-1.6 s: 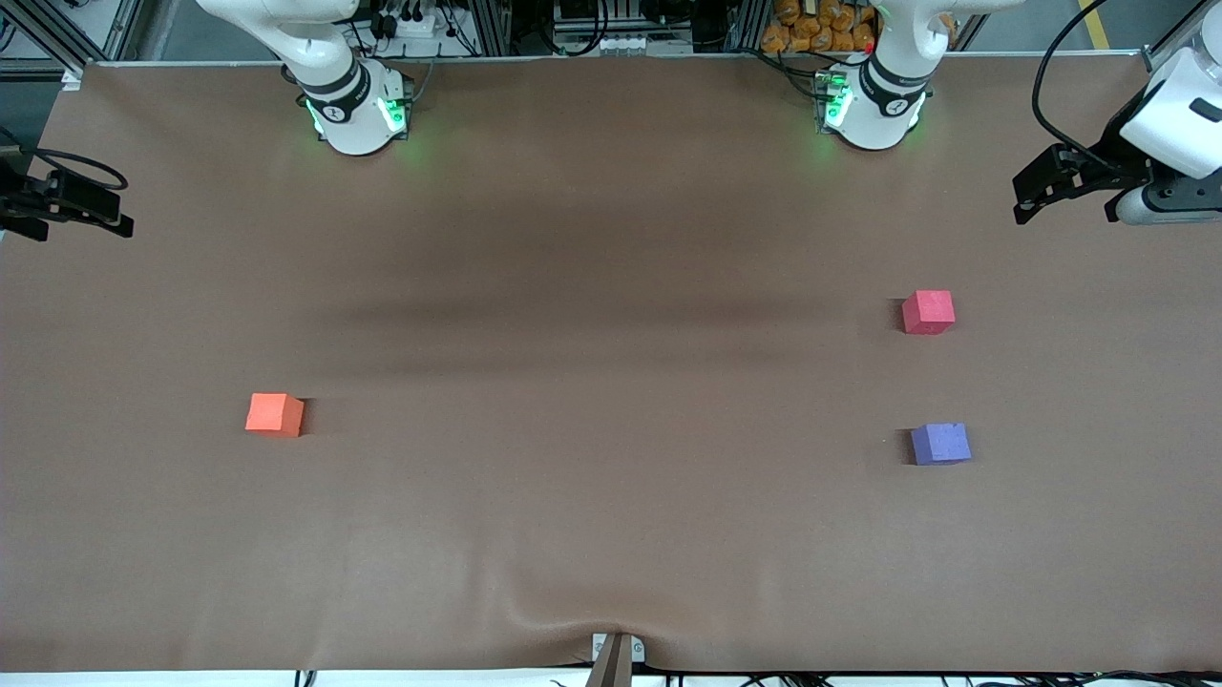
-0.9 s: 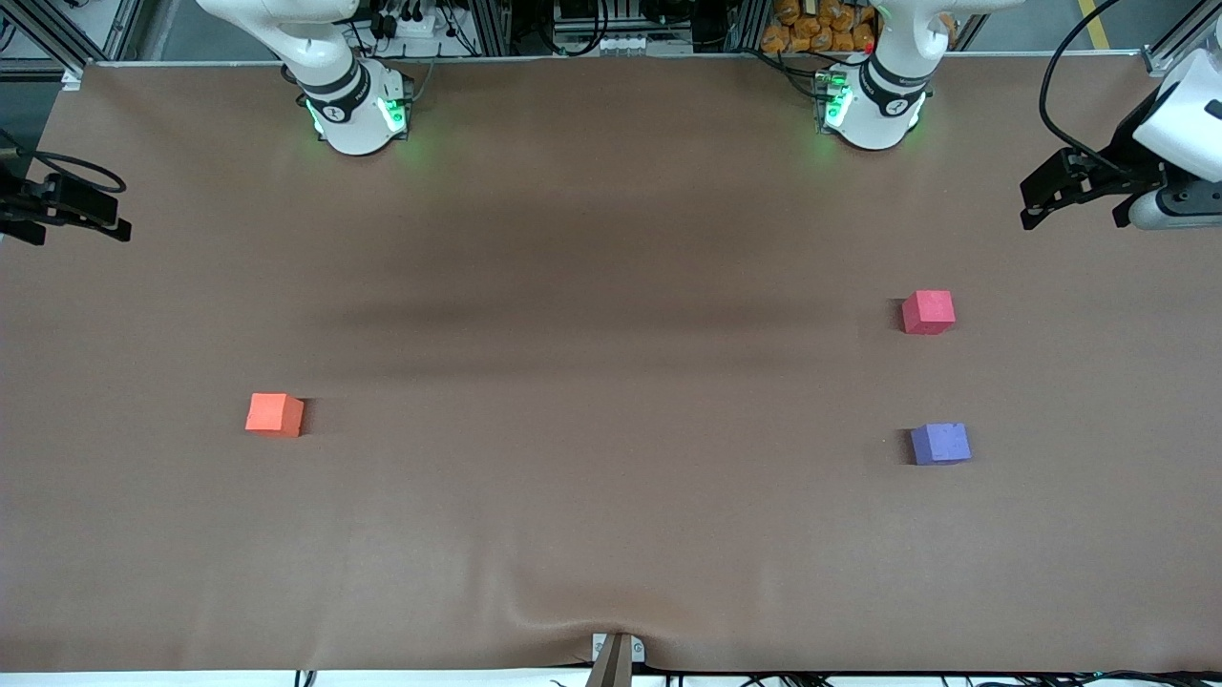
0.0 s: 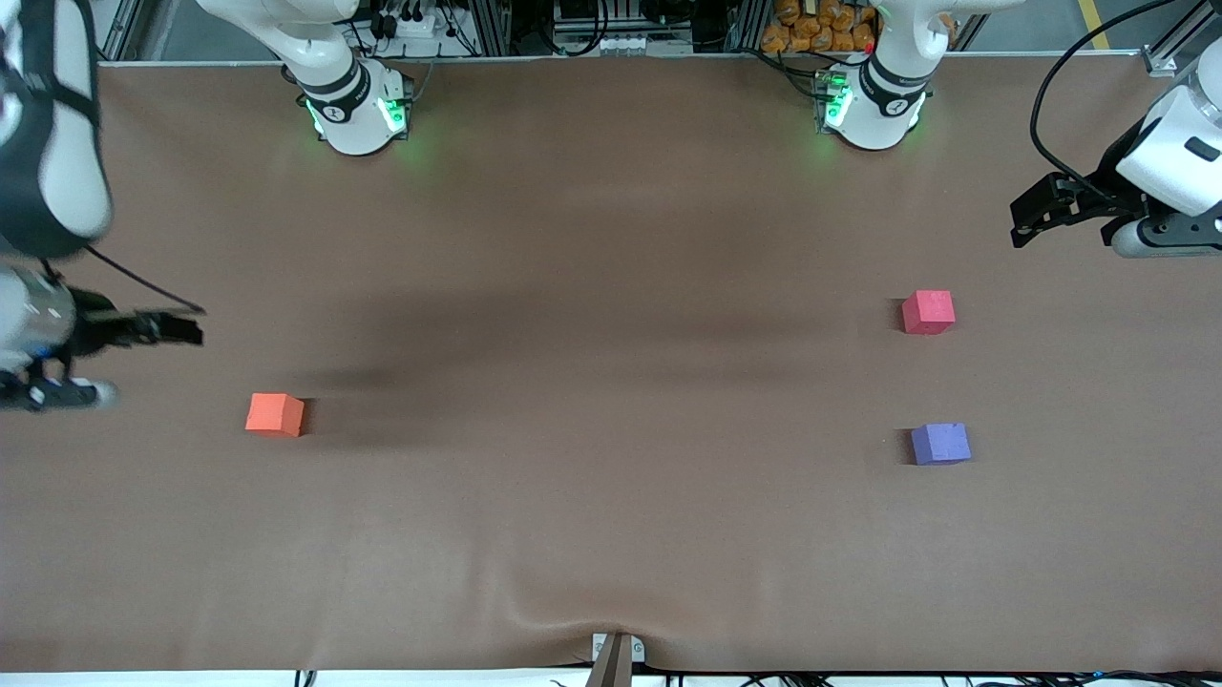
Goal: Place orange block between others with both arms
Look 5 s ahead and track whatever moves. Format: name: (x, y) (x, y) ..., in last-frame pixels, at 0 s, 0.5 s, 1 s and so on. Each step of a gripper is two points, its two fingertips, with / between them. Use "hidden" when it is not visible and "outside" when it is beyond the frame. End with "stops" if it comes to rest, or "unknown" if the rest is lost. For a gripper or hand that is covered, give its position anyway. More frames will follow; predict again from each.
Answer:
orange block: (275, 414) (275, 414) (275, 414) (278, 416) (305, 418) (451, 410) (552, 402) (586, 410) stops
robot's right gripper: (134, 339)/(200, 338) (203, 411)/(259, 409) (235, 416)/(287, 415) (243, 413)/(289, 413) (284, 421)/(314, 416) (446, 412)/(474, 402) (560, 392)/(589, 389) (568, 406)/(603, 403) (531, 393)/(586, 389) (342, 389)/(403, 388) (148, 345)/(217, 341)

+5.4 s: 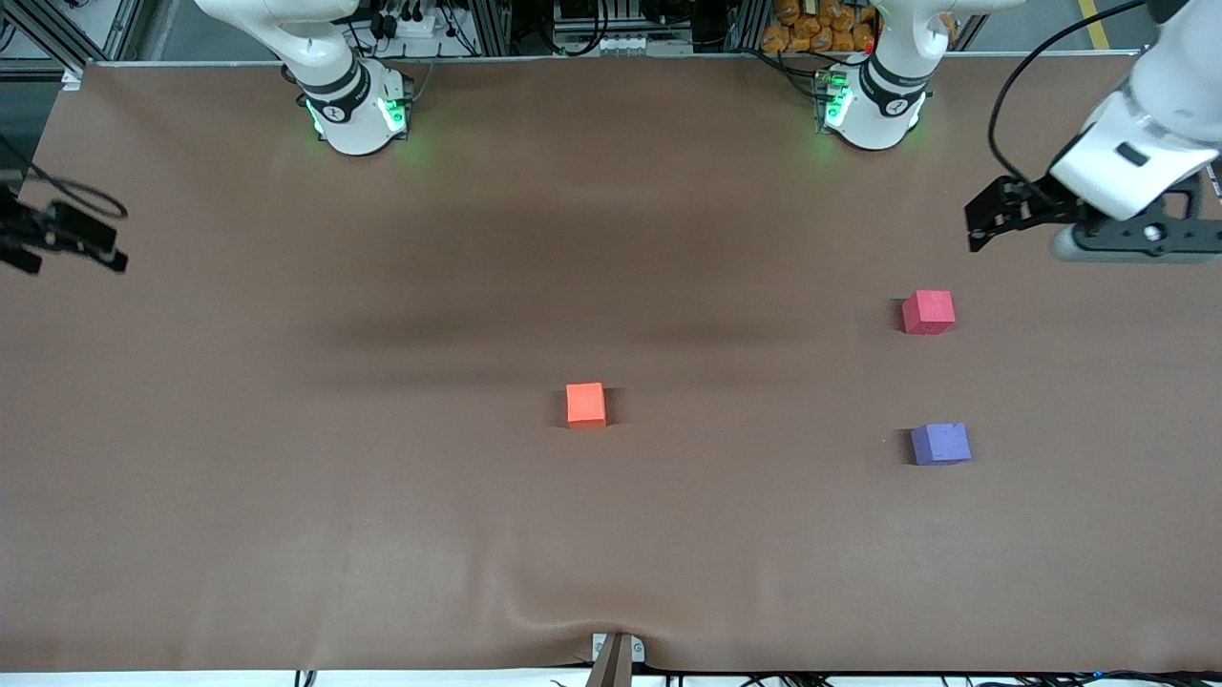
orange block: (586, 405) (586, 405) (586, 405) (586, 405) (586, 405) (586, 405) (599, 412) (641, 436) (683, 459) (820, 431) (925, 404)
robot's left gripper: (976, 245)/(1058, 247) (897, 284)/(974, 294) (711, 341)/(776, 345) (576, 378)/(633, 369) (565, 405)/(616, 395) (562, 406)/(612, 398) (560, 404)/(608, 397) (571, 411)/(600, 407) (649, 456)/(680, 451) (811, 426)/(843, 424) (912, 396)/(944, 399)
robot's right gripper: (43, 266)/(123, 264) (21, 219)/(103, 218) stops

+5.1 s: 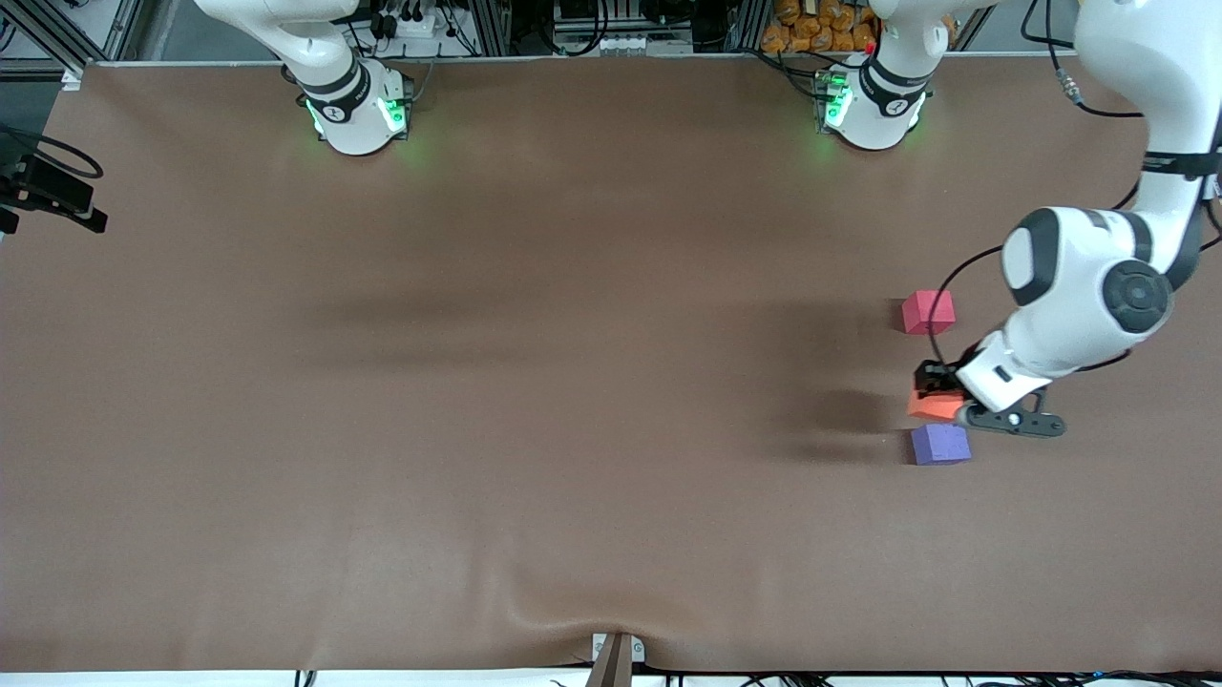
orange block: (936, 401) (957, 382) (951, 372) (957, 373) (948, 377) (936, 380) (932, 381) stops
robot's left gripper: (920, 394)/(952, 398) (942, 376)/(971, 381) (935, 368)/(962, 372) (946, 371)/(973, 373) (937, 375)/(963, 376) (924, 378)/(950, 378) (916, 380)/(942, 381) (915, 381)/(941, 380) (908, 381)/(947, 380) (933, 385)/(982, 383) (1032, 348)/(1097, 347)

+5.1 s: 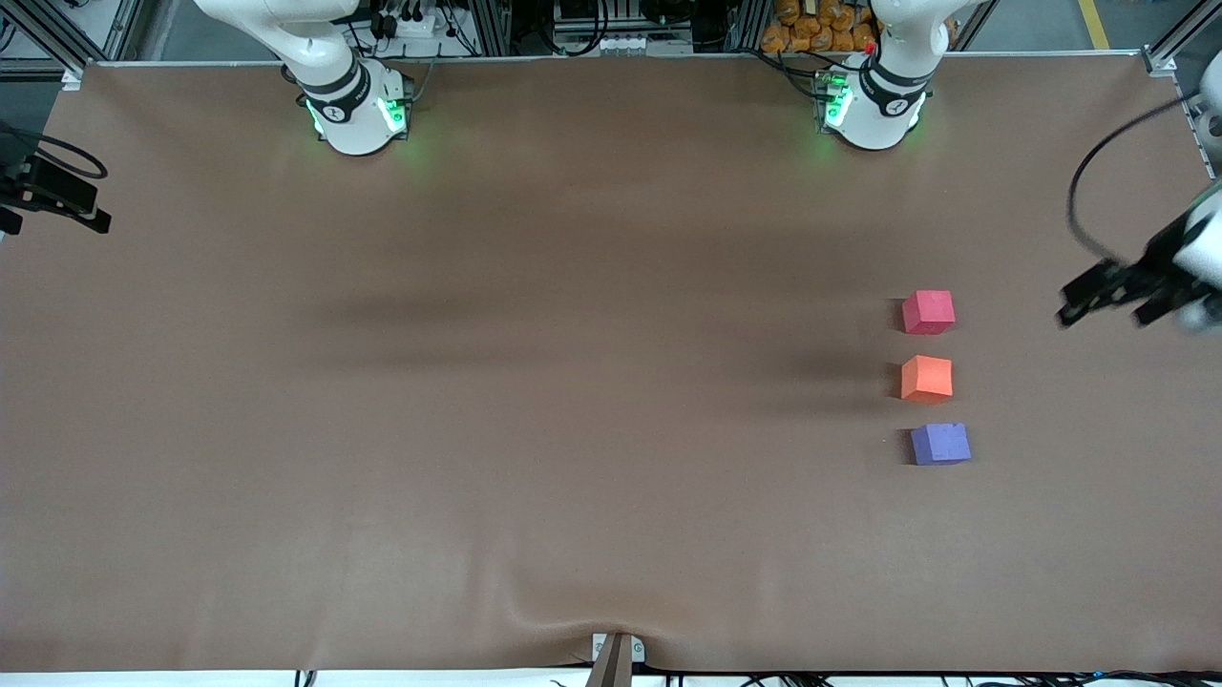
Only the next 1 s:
robot's left gripper: (1066, 319)/(1136, 317) (1109, 265)/(1188, 266) (1052, 227)/(1132, 236)

